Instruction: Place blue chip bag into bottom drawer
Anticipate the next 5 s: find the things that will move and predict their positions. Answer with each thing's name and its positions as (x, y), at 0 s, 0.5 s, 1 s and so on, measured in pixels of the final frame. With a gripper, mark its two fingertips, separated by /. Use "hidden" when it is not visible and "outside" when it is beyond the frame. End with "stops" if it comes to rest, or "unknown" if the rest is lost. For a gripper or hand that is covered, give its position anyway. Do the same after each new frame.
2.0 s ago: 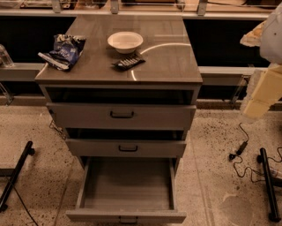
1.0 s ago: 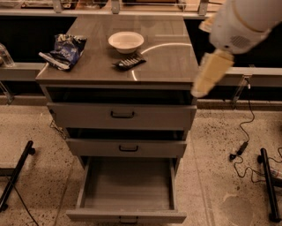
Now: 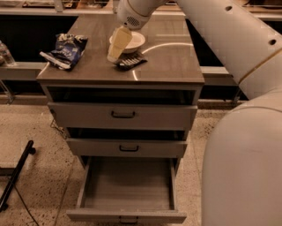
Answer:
blue chip bag: (64, 52) (64, 52) (64, 52) (64, 52) (64, 52) (64, 52) (64, 52) (64, 52) (63, 52) (57, 51) (56, 48)
robot gripper: (111, 60)/(123, 10) (107, 60)/(119, 12) (99, 59)/(110, 16) (94, 56)/(105, 16) (85, 56)/(97, 17) (72, 58)/(85, 21) (62, 63)/(74, 26) (60, 66)/(71, 32) (58, 69)/(67, 36) (58, 66)/(63, 42) (61, 60)/(63, 47)

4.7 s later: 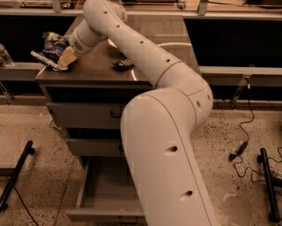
blue chip bag: (55, 51) (56, 47) (56, 38) (63, 31) (72, 34) (80, 39) (84, 47) (87, 56) (87, 59) (102, 78) (107, 87)
robot gripper: (58, 64)/(61, 45) (62, 57)/(64, 49) (67, 48)/(67, 45) (74, 41)/(75, 38) (85, 43)/(86, 40) (94, 47)/(95, 44) (100, 54)/(100, 51) (106, 61)/(105, 57) (106, 64)/(106, 60) (122, 79)/(119, 75) (127, 86)/(123, 82)

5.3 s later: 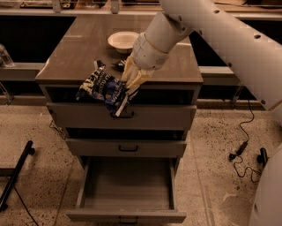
blue chip bag: (107, 89) (118, 110) (128, 126) (136, 137) (151, 159) (153, 167) (152, 168) (151, 173) (147, 180) (141, 187) (139, 189)
robot gripper: (127, 88)/(123, 84) (137, 106)/(132, 103) (145, 119)/(141, 116) (152, 130)/(147, 127) (165, 153)/(161, 150) (167, 160)/(163, 157) (167, 162)/(163, 159) (164, 168)/(161, 164) (159, 174)/(156, 171) (154, 182)/(151, 179) (152, 184)/(149, 181)

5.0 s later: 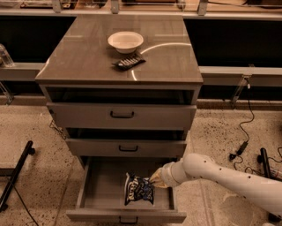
blue chip bag: (139, 189) (133, 194) (130, 195) (129, 192) (128, 189) (128, 194) (128, 198) (127, 196) (127, 191) (128, 188) (130, 189)
robot gripper: (152, 184)/(149, 181) (145, 189)/(143, 186) (143, 190)/(141, 186) (141, 186)/(139, 183) (140, 183)/(138, 180) (139, 189)/(137, 186) (138, 192)/(136, 188) (138, 190)/(136, 187) (138, 187)/(136, 183) (139, 185)/(137, 181) (141, 186)/(139, 182)

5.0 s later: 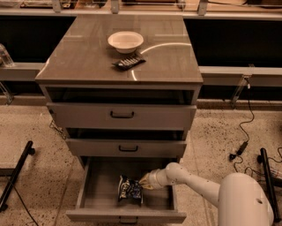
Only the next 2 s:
blue chip bag: (130, 189) (133, 193) stops
robot gripper: (141, 186)/(139, 182) (146, 192)/(136, 179) (158, 197)/(136, 171) (165, 195)/(143, 167) (171, 196)/(149, 166)

